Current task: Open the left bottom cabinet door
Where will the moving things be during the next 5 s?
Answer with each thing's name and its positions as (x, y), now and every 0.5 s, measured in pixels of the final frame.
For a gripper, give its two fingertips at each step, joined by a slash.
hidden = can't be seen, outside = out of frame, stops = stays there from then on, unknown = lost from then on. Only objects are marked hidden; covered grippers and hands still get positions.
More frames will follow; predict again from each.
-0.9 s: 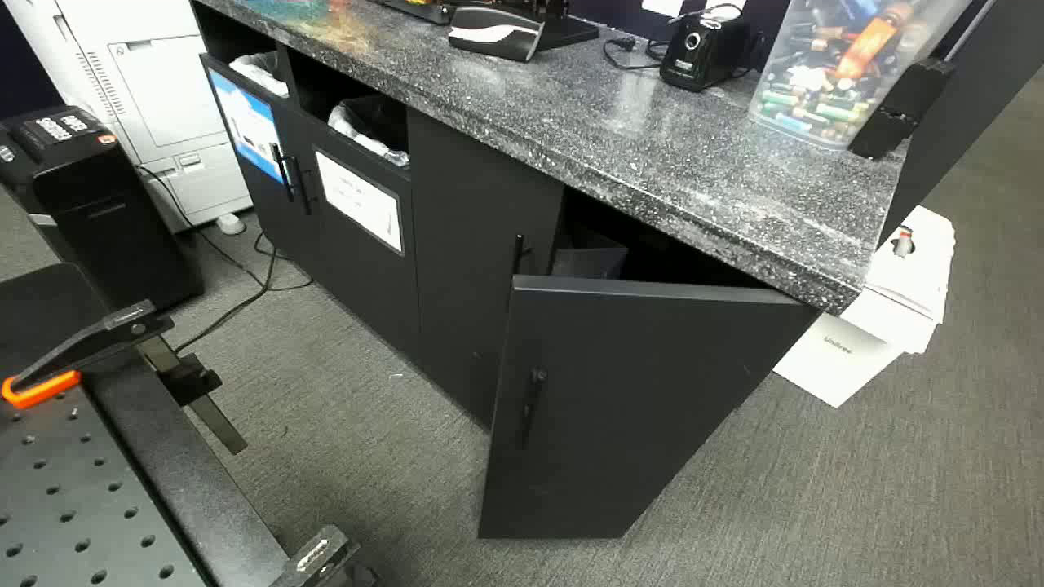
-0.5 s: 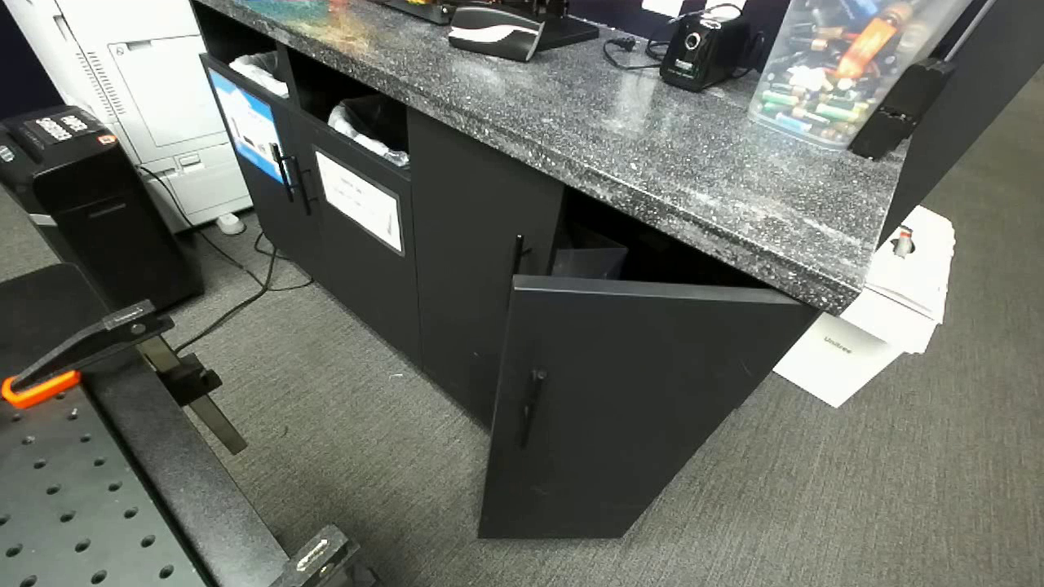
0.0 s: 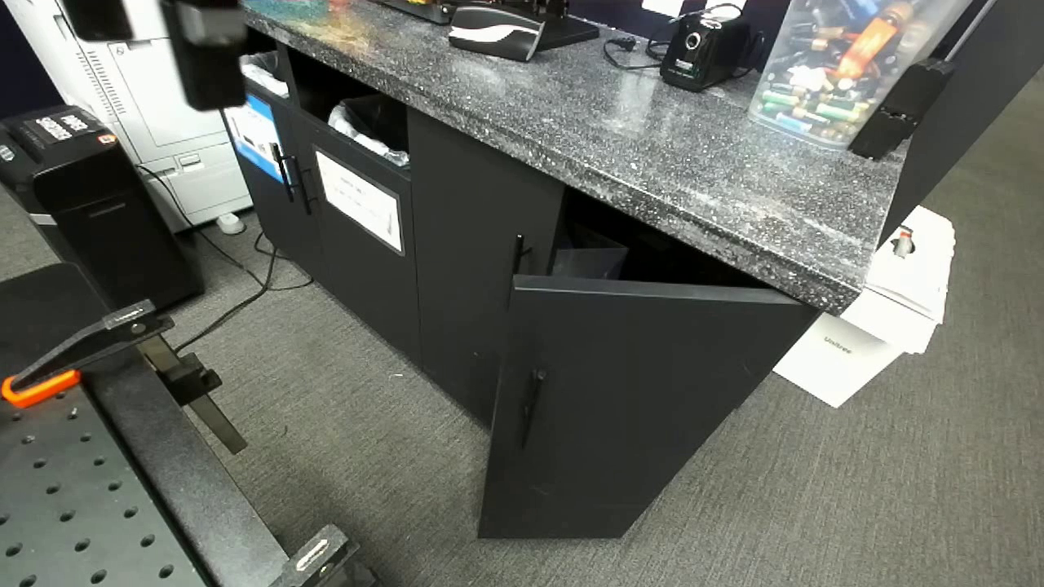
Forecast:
gripper: (220, 102)/(115, 44) (411, 194)/(345, 154) (455, 247)/(411, 215) (467, 308)/(433, 283) (484, 316)/(451, 292) (500, 310)/(469, 281) (525, 271)/(492, 244) (525, 268)/(493, 242) (520, 272)/(496, 252) (525, 278)/(518, 272) (518, 283)/(513, 278)

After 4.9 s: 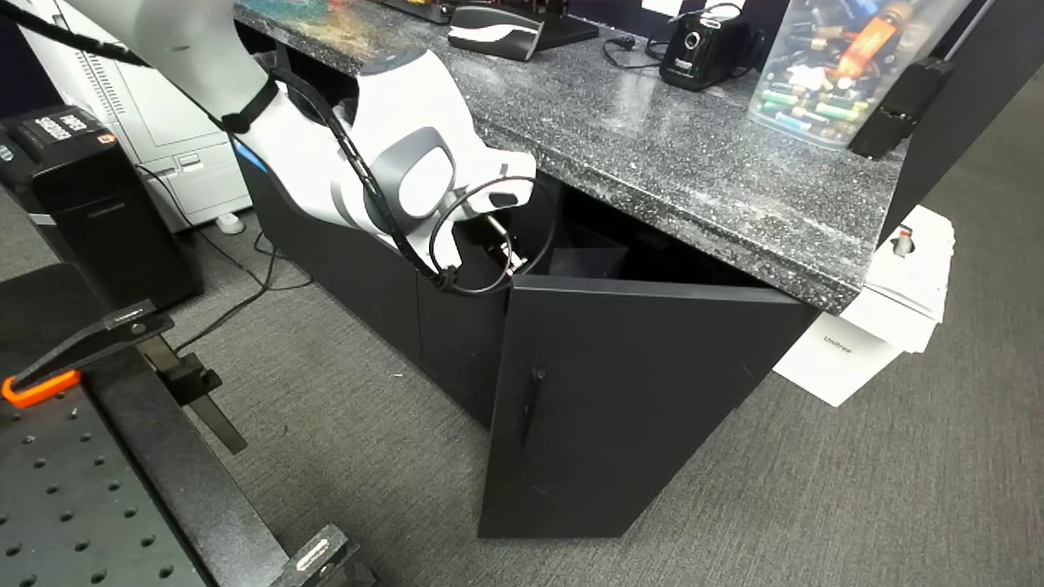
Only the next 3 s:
black cabinet door with bar handle: (478, 274) (472, 278) (450, 283) (429, 287) (421, 288) (393, 284) (349, 272)
gripper: (520, 282)/(515, 277) (502, 289)/(497, 284) (456, 300)/(450, 296) (413, 303)/(407, 298) (405, 303)/(399, 298) (344, 299)/(330, 287) (173, 211)/(128, 178)

